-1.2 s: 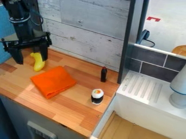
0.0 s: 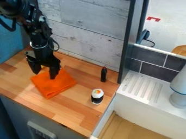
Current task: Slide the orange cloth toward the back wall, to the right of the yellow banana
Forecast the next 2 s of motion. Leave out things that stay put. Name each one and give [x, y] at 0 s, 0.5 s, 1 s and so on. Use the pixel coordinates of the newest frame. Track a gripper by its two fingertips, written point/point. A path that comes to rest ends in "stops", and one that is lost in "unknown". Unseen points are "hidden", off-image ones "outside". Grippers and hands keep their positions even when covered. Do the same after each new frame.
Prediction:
orange cloth: [53, 82] [54, 81] [55, 80] [60, 75] [67, 68]
black robot gripper: [37, 74]/[52, 79] [42, 76]/[57, 81] [47, 78]/[62, 83] [53, 74]/[67, 78] [60, 67]/[74, 71]

